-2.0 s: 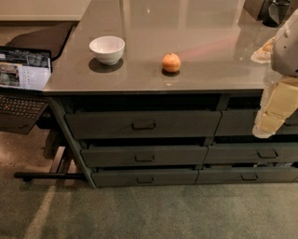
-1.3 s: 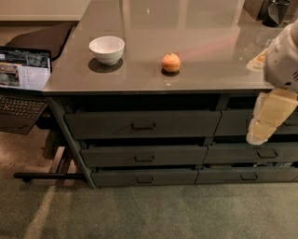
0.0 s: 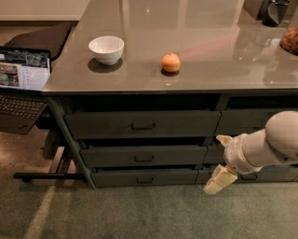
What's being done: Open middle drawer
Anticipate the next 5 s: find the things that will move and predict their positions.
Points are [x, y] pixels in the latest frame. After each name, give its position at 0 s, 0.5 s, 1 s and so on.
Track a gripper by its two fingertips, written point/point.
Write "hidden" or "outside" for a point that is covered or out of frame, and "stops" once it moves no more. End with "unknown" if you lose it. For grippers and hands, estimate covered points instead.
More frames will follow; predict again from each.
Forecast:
robot gripper: [217, 137]/[207, 192] [206, 140]/[193, 189] [196, 142]/[179, 185] [186, 146]/[170, 186] [177, 145]/[161, 184] [170, 142]/[155, 180] [169, 143]/[155, 181] [166, 142]/[152, 178] [162, 142]/[148, 176] [159, 141]/[147, 172] [157, 143]/[148, 165]

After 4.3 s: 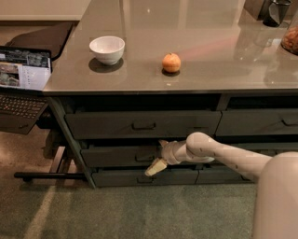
dark gray drawer: [144, 156] [144, 156] [144, 157] [143, 158] [143, 160] [144, 162] [144, 163] [144, 164] [144, 166] [144, 168] [144, 170]
robot gripper: [160, 141]/[146, 174] [158, 143]/[148, 167] [156, 144]/[149, 161] [153, 148]/[150, 158] [153, 152]/[149, 162] [154, 157]/[151, 168] [156, 158]/[153, 171] [167, 154]/[157, 185] [169, 157]/[159, 187] [167, 166]/[162, 184] [166, 172]/[164, 186]

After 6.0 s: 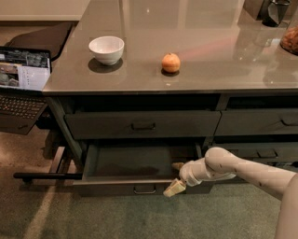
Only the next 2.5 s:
dark gray drawer: [144, 170] [144, 170] [144, 171] [144, 177] [144, 183] [144, 184]
robot gripper: [173, 165]/[165, 194] [174, 168]/[166, 207] [175, 172]/[165, 213] [171, 186]/[167, 206] [169, 199]/[168, 214] [170, 201]/[168, 217]

